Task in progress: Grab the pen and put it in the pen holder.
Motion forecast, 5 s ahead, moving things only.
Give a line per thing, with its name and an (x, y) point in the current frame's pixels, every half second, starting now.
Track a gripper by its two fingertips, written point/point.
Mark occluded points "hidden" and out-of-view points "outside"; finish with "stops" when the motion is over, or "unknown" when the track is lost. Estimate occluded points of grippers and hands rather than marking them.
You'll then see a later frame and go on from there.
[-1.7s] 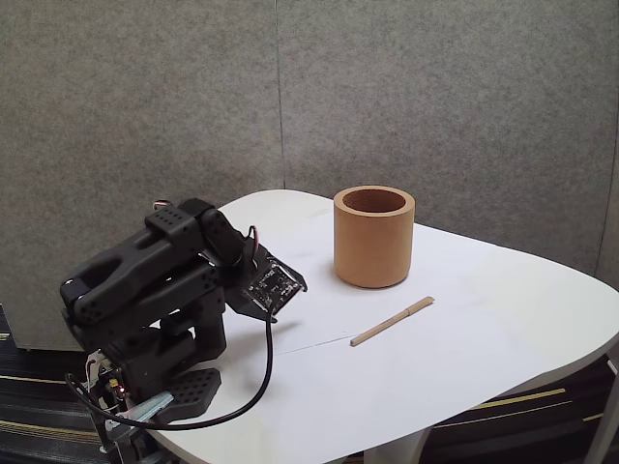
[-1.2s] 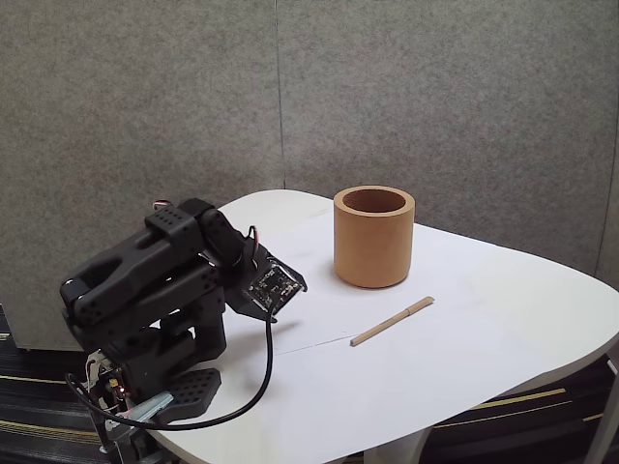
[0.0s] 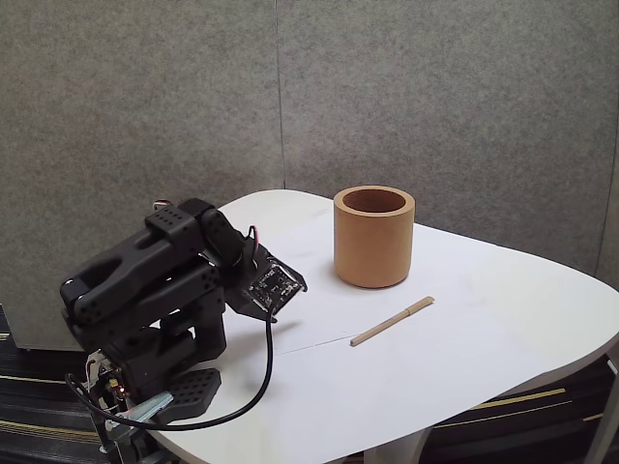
gripper: (261, 337)/(286, 342) (260, 337)/(285, 342) (275, 312)/(300, 316) (326, 251)/(348, 259) (369, 284)/(375, 301) (377, 312)/(380, 329) (377, 330)/(379, 347) (375, 336)/(377, 353) (377, 336)/(379, 353) (378, 335)/(380, 343) (379, 334)/(379, 334)

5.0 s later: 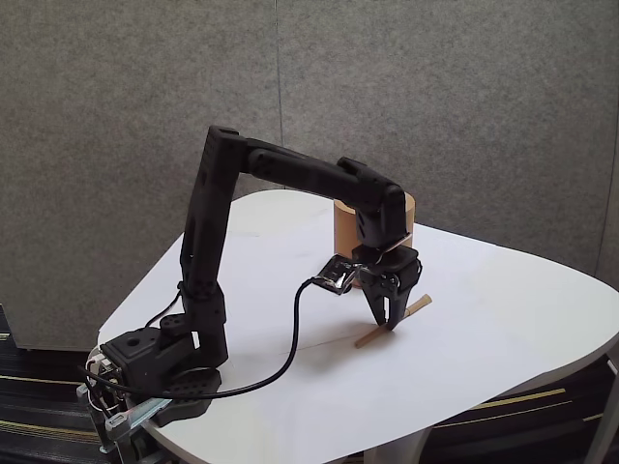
light brown pen: (393, 322) (400, 270) (407, 219) (411, 146) (409, 71) (396, 59) (394, 113) (379, 161) (377, 182) (380, 197) (383, 213)
gripper: (379, 334)/(379, 334) (380, 331)/(380, 331) (410, 248)/(410, 248) (400, 164)/(400, 164) (402, 49)/(402, 49) (400, 57)/(400, 57) (397, 107)/(397, 107) (378, 155)/(378, 155) (375, 193)/(375, 193) (380, 195)/(383, 185) (381, 194)/(387, 170)

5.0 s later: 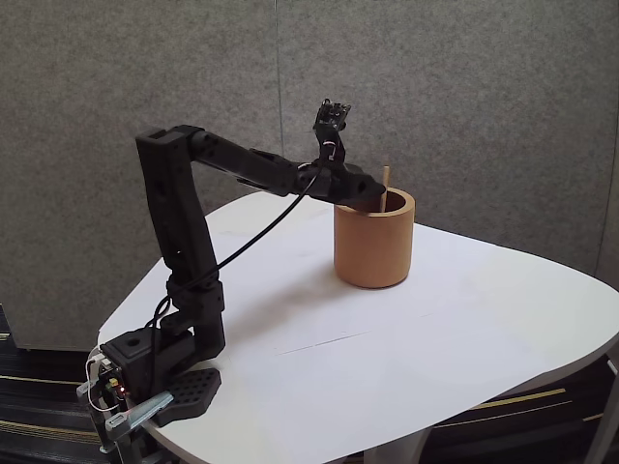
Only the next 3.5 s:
gripper: (381, 194)/(387, 170) (390, 86)/(389, 62) (344, 14)/outside (315, 96)/(325, 75) (303, 268)/(327, 263) (273, 325)/(297, 329) stops

